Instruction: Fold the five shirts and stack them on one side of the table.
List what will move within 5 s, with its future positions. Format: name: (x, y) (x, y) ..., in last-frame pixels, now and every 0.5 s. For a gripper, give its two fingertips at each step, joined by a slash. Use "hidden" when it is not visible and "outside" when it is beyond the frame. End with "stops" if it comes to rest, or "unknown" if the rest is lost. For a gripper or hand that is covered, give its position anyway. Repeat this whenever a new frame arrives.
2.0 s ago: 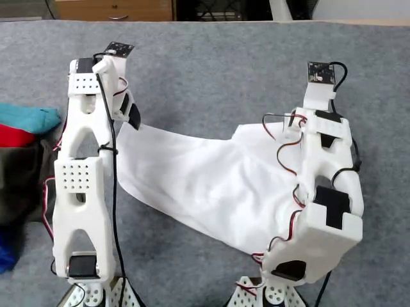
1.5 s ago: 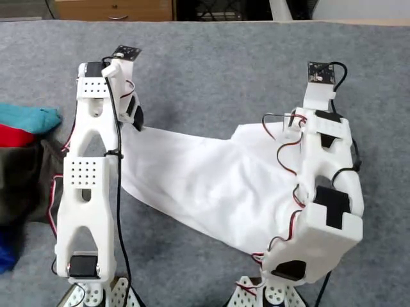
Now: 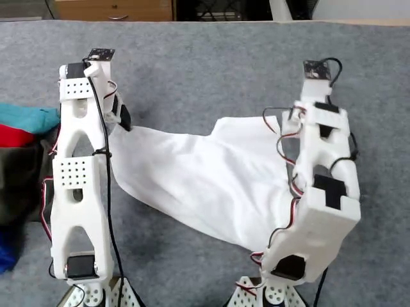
left gripper: (129, 131)/(104, 130) (129, 128)/(102, 127) (131, 133)/(103, 131) (130, 132)/(103, 131) (127, 129)/(101, 129) (121, 123)/(102, 124) (122, 125)/(103, 126) (125, 127)/(103, 127) (126, 126)/(101, 127) (125, 120)/(96, 121) (126, 128)/(97, 128)
right gripper: (301, 141)/(308, 142) (282, 130)/(296, 131) (278, 127)/(295, 128) (276, 124)/(294, 125) stops

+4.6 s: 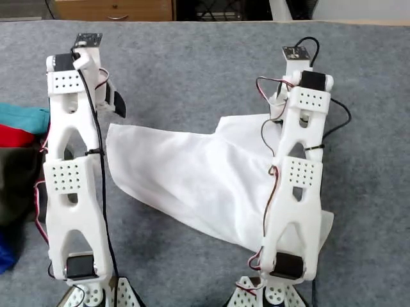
white printed T-shirt: (225, 178) (225, 178) (225, 178) (225, 178) (225, 178) (225, 178) (225, 178) (223, 177) (220, 169) (218, 170) (215, 170)
left gripper: (124, 118)/(95, 118) (126, 131)/(97, 130) (142, 132)/(111, 132) (127, 132)/(98, 132) (128, 134)/(100, 131) (123, 125)/(97, 123) (119, 130)/(102, 129) (112, 129)/(108, 129) (115, 93)/(110, 93) (110, 115)/(106, 115) (107, 132)/(103, 132)
right gripper: (277, 123)/(295, 124) (277, 123)/(295, 124) (277, 123)/(295, 124) (277, 123)/(295, 124) (277, 123)/(295, 124) (277, 123)/(295, 124) (277, 123)/(295, 124) (283, 124)/(295, 124) (304, 84)/(313, 86) (271, 104)/(285, 102) (247, 117)/(265, 115)

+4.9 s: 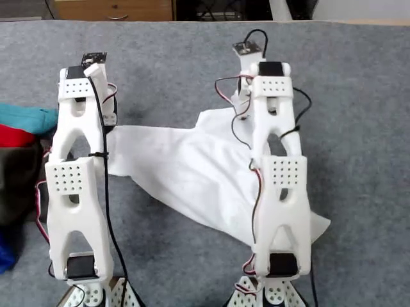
white printed T-shirt: (215, 170) (215, 170) (215, 170) (215, 170) (215, 170) (215, 164) (211, 130) (214, 129) (220, 166) (210, 153) (203, 141)
left gripper: (107, 132)/(103, 132) (107, 132)/(103, 132) (107, 132)/(103, 132) (107, 132)/(103, 132) (107, 132)/(103, 132) (104, 122)/(100, 122) (84, 79)/(78, 80) (39, 76)/(35, 79) (27, 117)/(25, 121) (76, 93)/(69, 93) (94, 63)/(89, 64)
right gripper: (243, 119)/(263, 116) (258, 114)/(269, 113) (260, 111)/(271, 110) (258, 115)/(265, 114) (257, 118)/(262, 117) (266, 93)/(271, 93) (300, 50)/(308, 50) (359, 63)/(367, 65) (382, 93)/(390, 96) (325, 44)/(340, 41) (281, 30)/(289, 28)

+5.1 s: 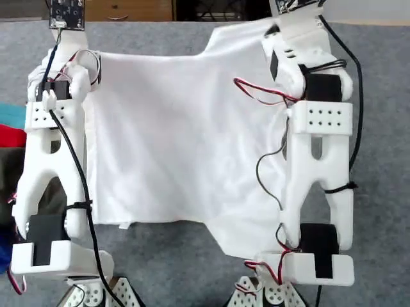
white printed T-shirt: (201, 138) (198, 176) (197, 180) (197, 183) (196, 185) stops
left gripper: (98, 58)/(93, 58) (101, 143)/(96, 143) (95, 193)/(91, 192) (93, 203)/(87, 202) (85, 204)/(75, 202) (77, 206)/(63, 202) (80, 189)/(67, 187) (85, 168)/(75, 167) (90, 147)/(83, 148) (96, 148)/(82, 150) (103, 154)/(85, 157)
right gripper: (272, 27)/(279, 25) (271, 127)/(277, 125) (284, 192)/(290, 189) (300, 216)/(306, 212) (303, 217)/(310, 211) (306, 217)/(314, 210) (294, 199)/(304, 191) (279, 176)/(291, 168) (264, 153)/(277, 145) (262, 148)/(275, 140) (261, 149)/(271, 143)

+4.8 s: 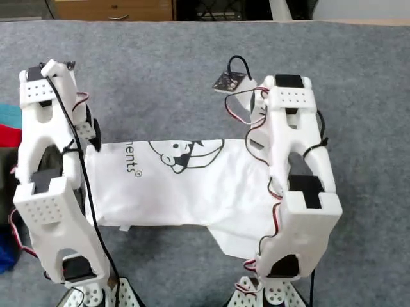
white printed T-shirt: (195, 187) (195, 186) (194, 185) (193, 171) (199, 141) (199, 143) (199, 143) (199, 144) (198, 146) stops
left gripper: (99, 152)/(80, 154) (108, 157)/(92, 161) (103, 158)/(99, 159) (101, 139)/(97, 139) (110, 113)/(106, 114) (122, 104)/(104, 113) (110, 124)/(101, 127) (99, 143)/(95, 144) (96, 171)/(91, 172) (96, 179)/(91, 180) (94, 183)/(89, 184)
right gripper: (263, 148)/(275, 140) (259, 151)/(265, 146) (262, 150)/(267, 146) (264, 132)/(269, 129) (267, 104)/(272, 102) (269, 116)/(280, 110) (229, 142)/(237, 138) (232, 167)/(238, 163) (240, 186)/(246, 182) (244, 184)/(250, 180) (242, 195)/(247, 191)

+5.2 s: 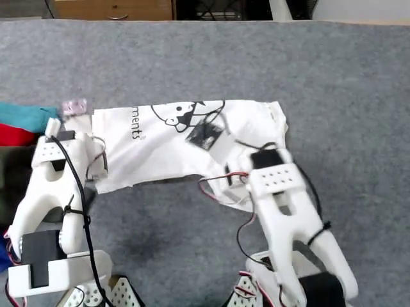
white printed T-shirt: (197, 147) (197, 147) (197, 147) (195, 141) stops
left gripper: (93, 183)/(88, 184) (92, 136)/(86, 138) (101, 132)/(96, 134) (101, 116)/(97, 117) (95, 104)/(90, 106) (93, 106)/(88, 107) (93, 90)/(76, 97) (108, 98)/(102, 100) (107, 97)/(99, 100) (94, 128)/(87, 130) (82, 159)/(75, 160)
right gripper: (243, 200)/(249, 196) (253, 198)/(259, 194) (263, 182)/(268, 178) (280, 148)/(286, 144) (284, 139)/(290, 136) (283, 132)/(288, 129) (278, 141)/(284, 138) (284, 130)/(290, 127) (282, 138)/(288, 134) (261, 172)/(267, 169) (241, 207)/(246, 203)

